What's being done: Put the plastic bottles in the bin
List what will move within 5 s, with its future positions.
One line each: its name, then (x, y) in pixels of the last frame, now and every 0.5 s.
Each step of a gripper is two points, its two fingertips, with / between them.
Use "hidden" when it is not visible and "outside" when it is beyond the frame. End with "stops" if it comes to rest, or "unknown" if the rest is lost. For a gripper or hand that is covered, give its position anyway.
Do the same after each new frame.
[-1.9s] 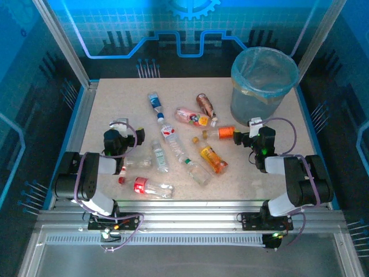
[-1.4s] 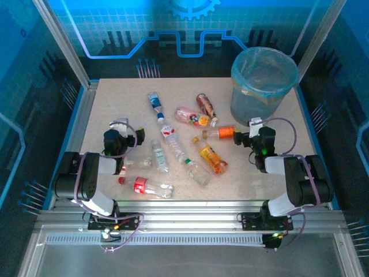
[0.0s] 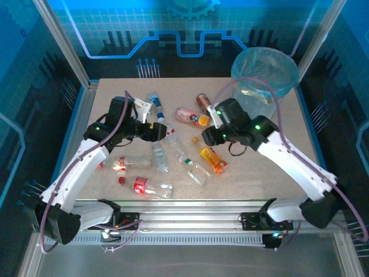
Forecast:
orange drink bottle with yellow cap: (211, 156) (211, 156) (211, 156) (211, 156) (211, 156) (211, 154) (217, 135) (228, 107) (240, 96) (252, 85) (260, 81)
robot's left gripper: (153, 126)/(166, 130) (152, 138)/(166, 145) (152, 137)/(166, 144) (151, 136)/(165, 144) (151, 136)/(165, 144) (151, 136)/(165, 144) (152, 122)/(165, 129) (182, 81)/(193, 86) (207, 62)/(217, 67) (210, 68)/(220, 71) (210, 70)/(220, 74)
robot's right gripper: (207, 136)/(218, 130) (188, 136)/(195, 132) (188, 141)/(195, 136) (189, 142)/(197, 136) (191, 144)/(198, 139) (193, 143)/(197, 140) (193, 118)/(198, 115) (227, 61)/(233, 59) (255, 24)/(262, 23) (254, 39)/(260, 38) (254, 54)/(263, 52)

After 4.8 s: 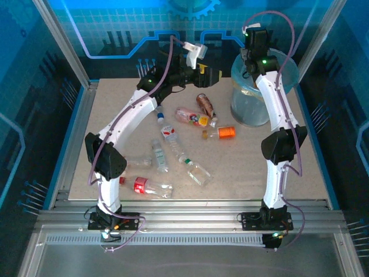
orange drink bottle with yellow cap: (259, 78) (261, 87) stops
robot's left gripper: (210, 70)/(221, 74) (209, 70)/(219, 73) (202, 78)/(213, 81) (165, 103)/(179, 107) (130, 124)/(145, 121) (133, 128)/(145, 124) (135, 129)/(147, 125) stops
robot's right gripper: (254, 49)/(259, 48) (253, 56)/(265, 54) (243, 53)/(256, 49) (203, 82)/(215, 75) (172, 102)/(185, 94) (160, 117)/(172, 111) (160, 127)/(172, 121) (158, 129)/(171, 123) (160, 131)/(173, 124) (161, 132)/(173, 126) (163, 132)/(172, 127)

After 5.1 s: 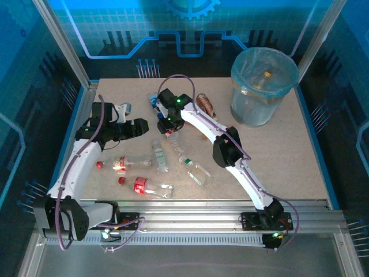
clear water bottle with red-white label: (172, 139) (172, 120) (216, 55) (257, 51) (254, 66) (251, 80) (250, 90) stops
robot's left gripper: (137, 130)/(148, 127) (134, 120)/(146, 116) (169, 80)/(180, 81) (207, 75)/(218, 78) (212, 82)/(223, 84) (210, 87)/(221, 89) (207, 87)/(219, 89) (187, 100)/(201, 105) (154, 127)/(171, 132) (126, 147)/(142, 141) (110, 151)/(125, 138)
robot's right gripper: (163, 131)/(172, 127) (161, 112)/(170, 108) (208, 44)/(219, 41) (258, 27)/(270, 26) (249, 49)/(261, 47) (246, 59)/(262, 57) (242, 55)/(259, 52) (196, 73)/(213, 64) (164, 124)/(175, 112) (159, 152)/(170, 140) (151, 176)/(159, 162)

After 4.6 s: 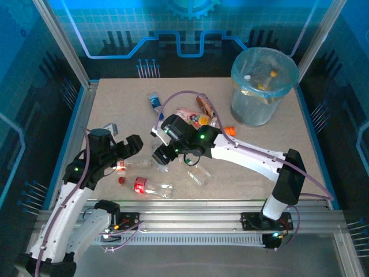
cola bottle with red label: (147, 186) (147, 187) (147, 187) (146, 188) (147, 184) (184, 122) (228, 44) (246, 46) (259, 53) hidden (258, 87)
robot's left gripper: (122, 148)/(139, 140) (108, 151)/(122, 138) (108, 152)/(121, 139) (110, 151)/(123, 139) (102, 136)/(116, 125) (93, 106)/(109, 97) (174, 73)/(191, 75) (202, 80)/(218, 85) (201, 89)/(217, 94) (201, 94)/(216, 99) (200, 93)/(216, 97)
robot's right gripper: (157, 156)/(167, 144) (148, 182)/(157, 167) (143, 195)/(149, 179) (148, 196)/(153, 182) (151, 191)/(154, 181) (173, 137)/(180, 129) (224, 55)/(235, 53) (245, 50)/(256, 49) (255, 58)/(266, 57) (253, 68)/(271, 67) (253, 67)/(272, 66)

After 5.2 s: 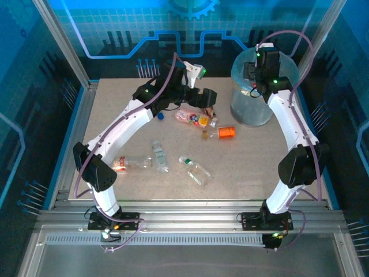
cola bottle with torn label: (125, 164) (125, 164) (125, 164) (125, 164) (125, 164) (125, 164) (123, 149) (132, 125) (188, 102) (240, 63) (260, 55)
robot's left gripper: (199, 92)/(215, 97) (183, 97)/(200, 103) (131, 121)/(149, 118) (94, 148)/(104, 131) (91, 153)/(99, 135) (93, 152)/(100, 135) (84, 133)/(91, 117) (90, 94)/(102, 83) (143, 101)/(156, 96) (179, 103)/(194, 102) (179, 103)/(194, 103)
robot's right gripper: (251, 67)/(270, 66) (220, 70)/(239, 66) (165, 116)/(178, 106) (135, 147)/(145, 134) (128, 172)/(132, 155) (134, 174)/(137, 159) (132, 164)/(135, 155) (140, 135)/(144, 127) (193, 119)/(200, 114) (244, 71)/(254, 69) (257, 65)/(270, 66)

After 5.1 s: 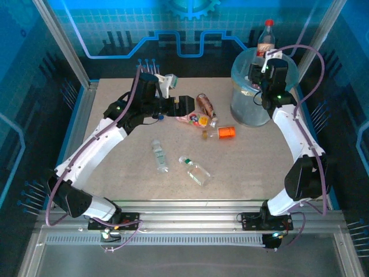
cola bottle with torn label: (264, 53) (274, 87) (273, 91) (272, 94) stops
robot's left gripper: (179, 104)/(195, 104) (180, 105)/(195, 105) (179, 107)/(195, 107) (173, 111)/(189, 113) (147, 125)/(164, 127) (146, 133)/(163, 133) (148, 133)/(165, 133) (149, 132)/(166, 132) (149, 132)/(166, 132) (149, 132)/(165, 132) (149, 127)/(166, 127)
robot's right gripper: (256, 66)/(271, 67) (254, 68)/(272, 69) (255, 62)/(273, 65) (233, 73)/(250, 73) (195, 99)/(208, 87) (194, 129)/(199, 118) (199, 139)/(201, 127) (203, 138)/(205, 126) (204, 139)/(206, 128) (204, 138)/(205, 132) (201, 128)/(203, 121)

